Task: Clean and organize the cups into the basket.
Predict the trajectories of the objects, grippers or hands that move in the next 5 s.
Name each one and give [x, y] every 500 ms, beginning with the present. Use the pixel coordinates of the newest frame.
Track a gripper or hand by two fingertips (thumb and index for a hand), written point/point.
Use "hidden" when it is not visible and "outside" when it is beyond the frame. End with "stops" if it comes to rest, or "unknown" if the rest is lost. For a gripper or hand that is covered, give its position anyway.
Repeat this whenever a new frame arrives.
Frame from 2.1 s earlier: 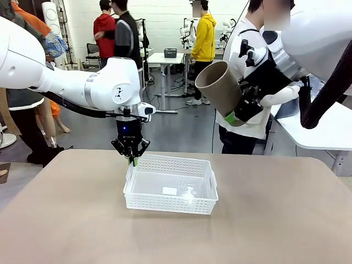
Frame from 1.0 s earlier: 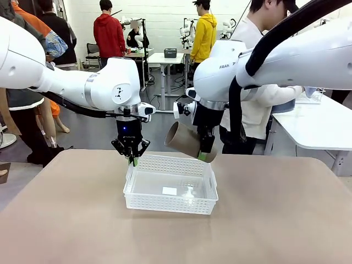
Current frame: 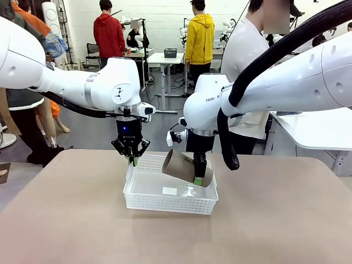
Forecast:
brown plastic cup: [187, 169] [187, 181] [187, 191] stops
mint green cup: hidden hidden hidden hidden [300, 85] [303, 82] [303, 86] [302, 93] [298, 119] [287, 166] [285, 185]
blue cloth: [289, 102] hidden hidden [294, 98] [298, 98] [306, 97] [316, 108] [318, 119] [313, 118] stops
hand on the left: outside outside outside outside [306, 91]/[310, 96] [313, 93]/[317, 97] [317, 109]/[321, 114] [313, 114]/[316, 121] [295, 121]/[299, 128] [278, 161]/[279, 174] [277, 169]/[274, 183]
hand on the right: outside outside outside outside [307, 79]/[304, 83] [305, 75]/[303, 80] [302, 78]/[300, 84] [299, 85]/[299, 90] [298, 95]/[304, 98] [296, 109]/[307, 107] [296, 109]/[308, 108]
robot's right gripper: [196, 173]/[196, 184] [196, 181]/[197, 193] [196, 178]/[197, 191] [211, 125]/[211, 140] [293, 118]/[294, 137] [347, 136]/[351, 155] [350, 136]/outside stops

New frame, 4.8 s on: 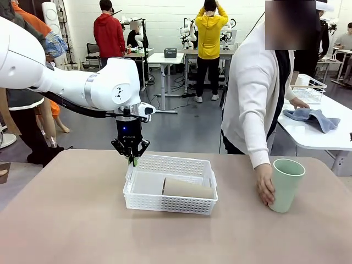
blue cloth: [313, 118] [313, 118] [315, 117] [305, 102] [302, 95] [303, 88] [306, 85] [302, 88] [299, 91] [296, 93] [293, 94]
hand on the left: [275, 179]/[274, 193] [281, 153]/[272, 168] [321, 110]/[327, 113] [313, 90]/[317, 94] [303, 91]/[307, 94] [299, 89]/[304, 91] [302, 83]/[307, 86] [301, 82]/[306, 84] [301, 80]/[305, 82] [300, 80]/[304, 82] [300, 84]/[304, 86]
hand on the right: [296, 109]/[308, 108] [296, 109]/[307, 108] [298, 103]/[306, 102] [305, 75]/[303, 80] [300, 74]/[300, 78] [295, 73]/[297, 77] [292, 74]/[296, 77] [293, 72]/[298, 75] [295, 71]/[299, 74] [295, 72]/[300, 75] [295, 75]/[300, 77]
robot's right gripper: [350, 137]/outside [350, 140]/outside [334, 164]/[342, 183] [316, 171]/[326, 187] [314, 171]/[324, 187] [306, 177]/[317, 192] [295, 184]/[307, 199] [284, 187]/[298, 202] [278, 189]/[293, 204] [271, 189]/[287, 204] [270, 194]/[273, 197]

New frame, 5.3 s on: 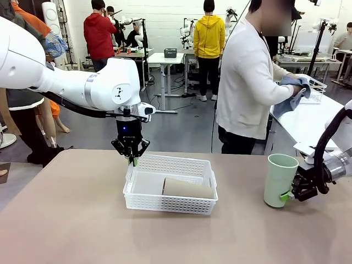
mint green cup: [280, 180] [285, 164] [291, 147] [296, 130] [273, 119] [233, 113] [199, 128] [189, 138] [184, 147] [188, 157] [187, 167]
blue cloth: [291, 95] [294, 94] [296, 94] [298, 94] hidden [298, 104] [295, 105] [295, 107] stops
hand on the left: [300, 86]/[304, 88] [300, 86]/[304, 88] [300, 85]/[304, 88] [300, 85]/[304, 88] outside [297, 92]/[301, 95] [301, 92]/[304, 95] outside outside outside outside
hand on the right: [295, 76]/[300, 79] [295, 77]/[299, 80] [295, 78]/[299, 81] [295, 79]/[299, 82] outside outside [295, 83]/[298, 86] outside outside outside outside
robot's right gripper: [267, 187]/[279, 199] [280, 151]/[286, 156] [282, 139]/[285, 147] [285, 141]/[287, 150] [281, 138]/[283, 147] [235, 125]/[230, 132] [209, 139]/[203, 145] [198, 145]/[195, 151] [193, 152]/[193, 161] [194, 162]/[196, 171] [195, 169]/[196, 177]

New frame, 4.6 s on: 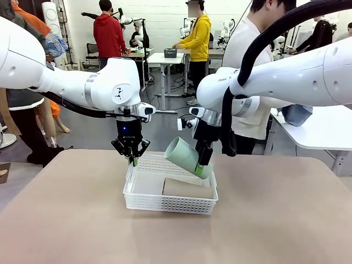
mint green cup: [189, 158] [187, 169] [186, 176] stops
brown plastic cup: hidden hidden hidden hidden hidden [316, 76] [315, 82] [314, 99] [304, 145] [297, 183] [300, 186]
blue cloth: [296, 110] [293, 110] [293, 109] [303, 95] [304, 87] [302, 91] [309, 109] [312, 117] stops
hand on the left: outside outside outside outside outside [304, 90]/[308, 94] [316, 105]/[318, 113] [317, 113]/[319, 120] [298, 145]/[300, 155] [284, 178]/[283, 194] [305, 144]/[308, 154]
hand on the right: outside outside outside outside outside outside [312, 77]/[309, 84] [311, 86]/[311, 92] [301, 100]/[309, 102] [292, 109]/[305, 108] [289, 110]/[304, 108]
robot's right gripper: [195, 164]/[197, 172] [195, 169]/[196, 177] [196, 166]/[197, 175] [204, 140]/[205, 150] [268, 122]/[278, 138] [330, 152]/[346, 165] [339, 156]/outside [338, 157]/outside [338, 157]/outside [338, 157]/outside [337, 162]/[351, 176]

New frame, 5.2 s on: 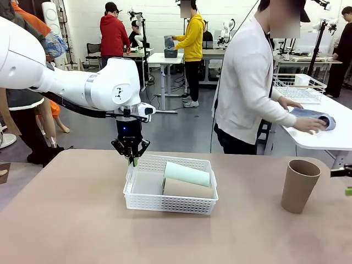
brown plastic cup: [300, 186] [300, 186] [300, 186] [300, 186] [298, 185] [295, 185] [294, 184] [293, 184] [296, 184] [310, 161] [324, 136]
blue cloth: [311, 118] [310, 108] [303, 62] [309, 99] [311, 121] [311, 120] [314, 119] [317, 119] [316, 117] [315, 118] [316, 120]
hand on the left: [318, 120]/[326, 124] [339, 111]/[343, 118] [331, 53]/[337, 58] [328, 92]/[332, 98] [315, 119]/[318, 125] [313, 121]/[313, 128] [334, 115]/[332, 122] [327, 110]/[325, 117] [322, 105]/[320, 111] [333, 109]/[332, 114] [338, 119]/[341, 123]
hand on the right: [288, 110]/[303, 108] [306, 87]/[308, 90] [297, 45]/[294, 49] outside outside outside outside [288, 108]/[292, 107] [290, 106]/[295, 103] [297, 109]/[302, 109] [300, 113]/[306, 115]
robot's right gripper: [332, 172]/[346, 188] [321, 187]/[333, 204] [312, 186]/[324, 203] [305, 181]/[315, 197] [298, 181]/[308, 197] [290, 182]/[301, 198] [286, 184]/[298, 200] [280, 188]/[289, 199] [282, 190]/[289, 200] [296, 170]/[306, 180] [311, 135]/[321, 143]

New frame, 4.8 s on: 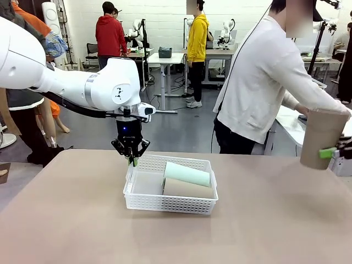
brown plastic cup: [323, 139] [325, 133] [327, 127] [292, 119] [241, 128] [212, 134] [194, 142] [186, 148] [185, 151] [184, 154] [185, 162]
hand on the left: [345, 116]/[348, 120] [327, 123]/[331, 128] [308, 130]/[313, 135] [311, 135]/[319, 140] [312, 133]/[321, 140] [314, 133]/[324, 140] stops
hand on the right: [304, 114]/[308, 117] [296, 112]/[303, 113] [288, 111]/[297, 108] outside [287, 111]/[295, 109] stops
robot's right gripper: [308, 145]/[318, 152] [312, 136]/[321, 143] [311, 135]/[321, 143] [284, 129]/[288, 139] [240, 138]/[238, 147] [221, 140]/[218, 146] [202, 145]/[200, 154] [192, 155]/[191, 165] [192, 157]/[192, 167] [192, 157]/[192, 167] [193, 164]/[193, 174]

